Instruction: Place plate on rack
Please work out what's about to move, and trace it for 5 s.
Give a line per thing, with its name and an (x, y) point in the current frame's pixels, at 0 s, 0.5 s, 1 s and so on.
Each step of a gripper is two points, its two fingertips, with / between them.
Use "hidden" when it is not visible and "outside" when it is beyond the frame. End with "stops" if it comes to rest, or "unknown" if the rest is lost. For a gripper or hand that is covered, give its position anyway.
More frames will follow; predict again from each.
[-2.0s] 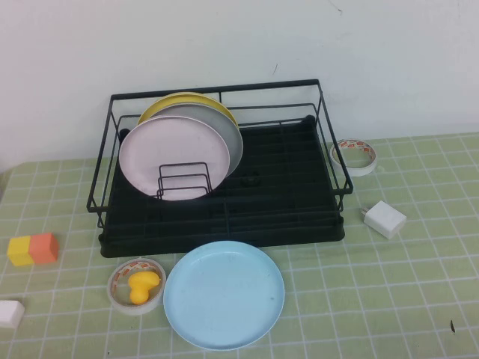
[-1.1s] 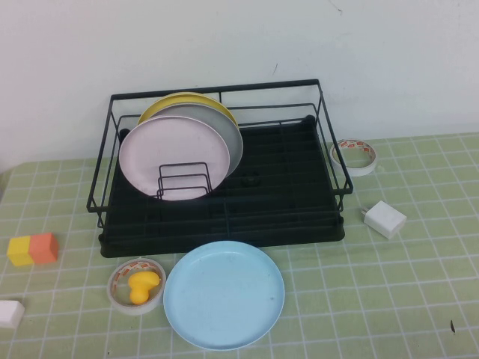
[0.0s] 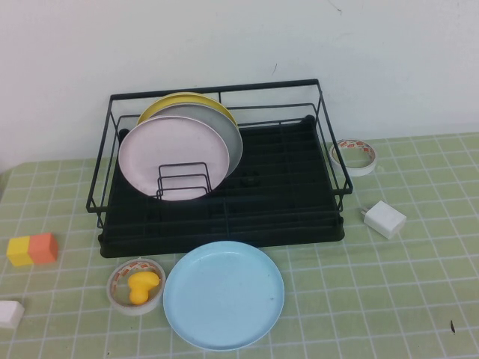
light blue plate: (224, 295) (224, 295) (224, 295) (224, 295) (221, 296) (209, 302) (197, 308) (170, 302) (139, 291) (107, 218) (154, 168)
robot's left gripper: outside outside (38, 307)/(38, 307) (40, 300)/(40, 300) (43, 303)/(43, 303) (45, 306)/(45, 306) (74, 315)/(80, 312) (77, 324)/(110, 312) (91, 312)/(100, 311) (44, 217)/(54, 221) (108, 133)/(114, 141)
robot's right gripper: outside outside (463, 268)/(463, 268) (324, 281)/(325, 281) (273, 284)/(291, 278) (269, 294)/(279, 292) (261, 287)/(261, 287) (202, 247)/(203, 247) (188, 244)/(192, 237) (216, 198)/(222, 170) (310, 244)/(310, 243)

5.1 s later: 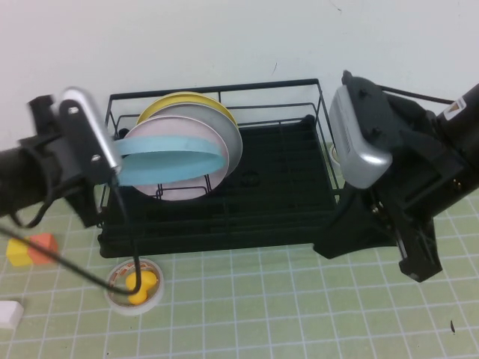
light blue plate: (167, 160) (186, 153) (185, 172) stops
robot's left gripper: (124, 129)/(129, 137) (158, 121)/(161, 128) (158, 113)/(171, 135) (39, 23)/(40, 24) outside outside (48, 245)/(48, 245) outside outside outside outside
robot's right gripper: (320, 248)/(320, 248) (334, 244)/(334, 244) (338, 242)/(338, 242) outside outside outside outside outside outside stops

